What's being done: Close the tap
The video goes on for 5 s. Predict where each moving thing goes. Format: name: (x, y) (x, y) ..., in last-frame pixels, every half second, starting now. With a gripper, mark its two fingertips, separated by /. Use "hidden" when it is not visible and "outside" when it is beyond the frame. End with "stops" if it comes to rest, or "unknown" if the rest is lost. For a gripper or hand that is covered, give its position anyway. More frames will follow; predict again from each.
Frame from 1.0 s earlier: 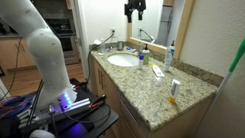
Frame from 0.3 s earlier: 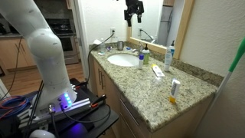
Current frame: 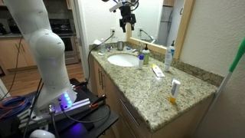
gripper: (133, 30)/(125, 32) (134, 30)/(126, 32) (135, 38)/(128, 37) (135, 35)/(130, 34) (137, 39)/(132, 37) (139, 41)/(134, 39) (140, 40)/(136, 39) (141, 40)/(136, 39) (141, 44)/(136, 42) (140, 45)/(137, 44) (140, 44)/(138, 44)

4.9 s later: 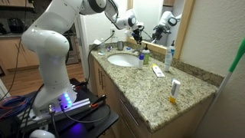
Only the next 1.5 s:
gripper: (141, 44)/(138, 44) (140, 44)/(138, 44) (138, 47)/(136, 46) (137, 48)/(136, 48)

